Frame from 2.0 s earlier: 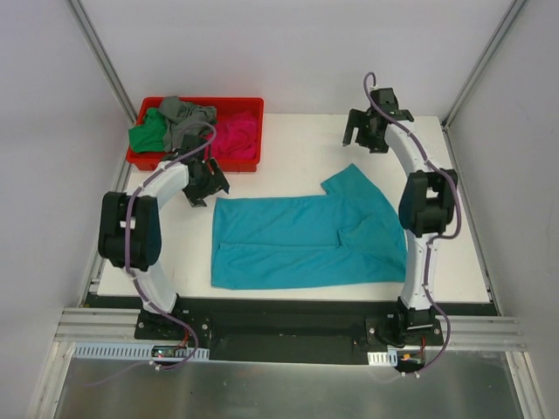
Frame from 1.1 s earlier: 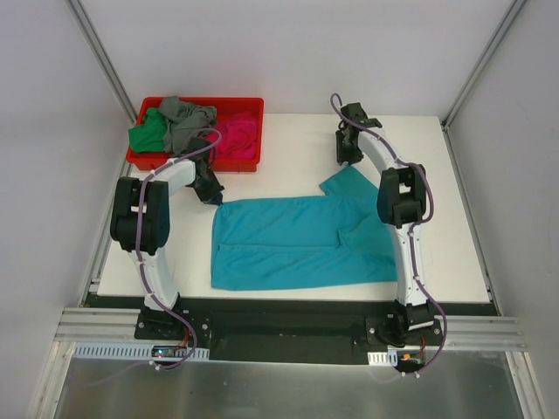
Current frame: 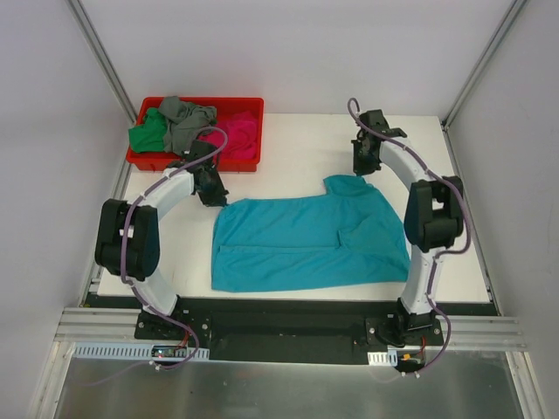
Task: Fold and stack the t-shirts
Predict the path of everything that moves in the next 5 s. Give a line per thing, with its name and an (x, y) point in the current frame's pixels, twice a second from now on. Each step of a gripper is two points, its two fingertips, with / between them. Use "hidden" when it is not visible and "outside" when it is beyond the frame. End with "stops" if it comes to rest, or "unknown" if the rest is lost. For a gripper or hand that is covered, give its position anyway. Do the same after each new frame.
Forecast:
teal t-shirt: (316, 240) (316, 250) (314, 254) (313, 255) (311, 252) (302, 235) (306, 208) (306, 206) (306, 206) (306, 206) (305, 211)
robot's left gripper: (226, 203)/(226, 203) (220, 223)/(220, 223) (217, 233)/(218, 233) (203, 246)/(229, 234) (229, 228)/(255, 218) (236, 251)/(261, 240) (279, 262)/(305, 252) (277, 255)/(303, 248) (243, 277)/(267, 272) (255, 276)/(263, 274) (257, 277)/(258, 277)
robot's right gripper: (359, 174)/(359, 174) (378, 205)/(378, 205) (385, 220)/(385, 220) (374, 256)/(393, 258) (346, 239)/(370, 251) (334, 200)/(357, 213) (307, 149)/(326, 157) (321, 154)/(343, 157) (319, 277)/(344, 273) (314, 283)/(335, 279) (320, 287)/(321, 287)

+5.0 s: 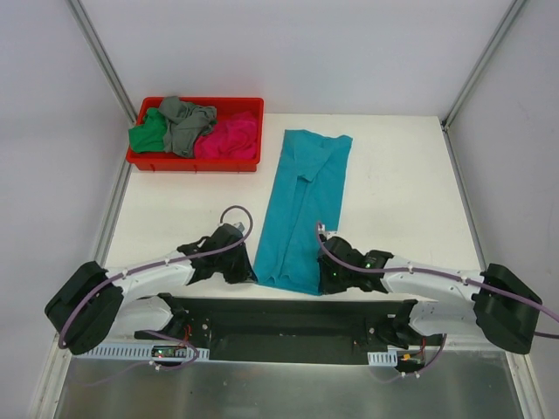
teal t-shirt: (305, 211) (307, 225) (311, 211) (314, 202) (314, 199) (314, 198) (314, 198) (318, 194) stops
robot's left gripper: (256, 279)/(257, 279) (256, 282)/(257, 282) (275, 236)/(276, 236) (283, 199)/(283, 199) (286, 187)/(287, 187) (270, 190)/(295, 187) (233, 235)/(260, 229) (226, 243)/(253, 236) (235, 239)/(261, 232) (262, 222)/(279, 217) (272, 220)/(277, 218)
robot's right gripper: (319, 290)/(320, 289) (312, 305)/(312, 305) (321, 254)/(321, 254) (337, 224)/(337, 224) (343, 211)/(343, 211) (335, 204)/(358, 208) (306, 226)/(330, 224) (295, 184)/(317, 186) (306, 201)/(330, 196) (310, 248)/(334, 237) (314, 248)/(337, 237)

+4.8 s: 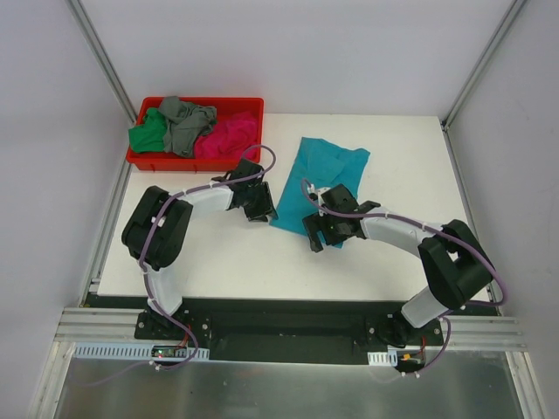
teal t-shirt: (320, 190) (321, 191) (323, 191) (312, 202) (301, 213) (287, 233) (262, 259) (268, 253) (276, 245) stops
robot's left gripper: (269, 219)/(278, 216) (276, 222)/(283, 220) (281, 225)/(282, 225) (268, 232)/(269, 231) (258, 234)/(258, 233) (229, 243)/(229, 242) (205, 241)/(206, 241) (230, 217)/(230, 216) (261, 200)/(261, 199) (254, 196)/(283, 190) (255, 222)/(282, 219)
robot's right gripper: (313, 248)/(335, 238) (317, 248)/(340, 237) (320, 247)/(343, 235) (317, 260)/(335, 246) (319, 258)/(324, 255) (285, 300)/(285, 299) (258, 310)/(258, 310) (289, 275)/(289, 275) (313, 256)/(314, 256) (316, 241)/(342, 240) (290, 250)/(311, 246)

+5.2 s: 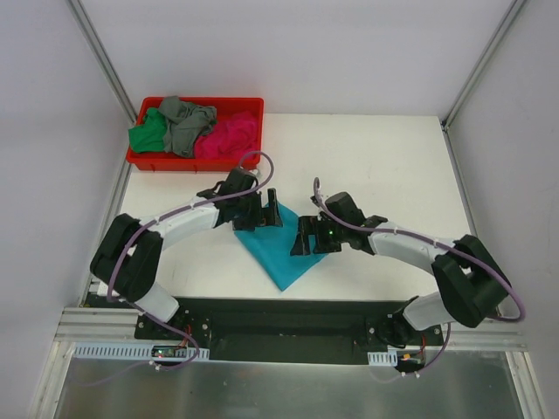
teal t-shirt: (279, 243) (286, 247) (288, 253) (285, 251) (285, 251) (285, 251) (294, 235) (318, 201) (364, 165) (398, 148) (400, 148)
robot's left gripper: (255, 227)/(282, 223) (260, 260)/(285, 255) (259, 233)/(286, 228) (251, 232)/(278, 225) (232, 215)/(259, 209) (204, 249)/(232, 240) (202, 251)/(230, 242) (198, 249)/(226, 238) (190, 239)/(219, 227) (183, 230)/(213, 216) (184, 228)/(214, 214)
robot's right gripper: (291, 253)/(313, 251) (297, 235)/(319, 233) (307, 235)/(328, 229) (310, 249)/(333, 245) (325, 236)/(351, 237) (313, 250)/(336, 250) (309, 248)/(311, 248) (346, 193)/(346, 193) (404, 153)/(404, 153) (426, 141)/(426, 141) (428, 140)/(432, 140)

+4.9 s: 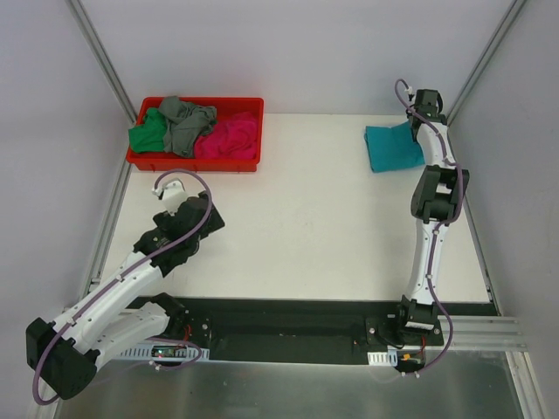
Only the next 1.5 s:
robot's left gripper: (184, 228)/(214, 214) (185, 227)/(215, 214) (197, 242)/(227, 231) (199, 252)/(226, 242)
robot's right gripper: (428, 140)/(431, 140) (413, 138)/(442, 139) (363, 211)/(391, 215) (367, 234)/(394, 238)

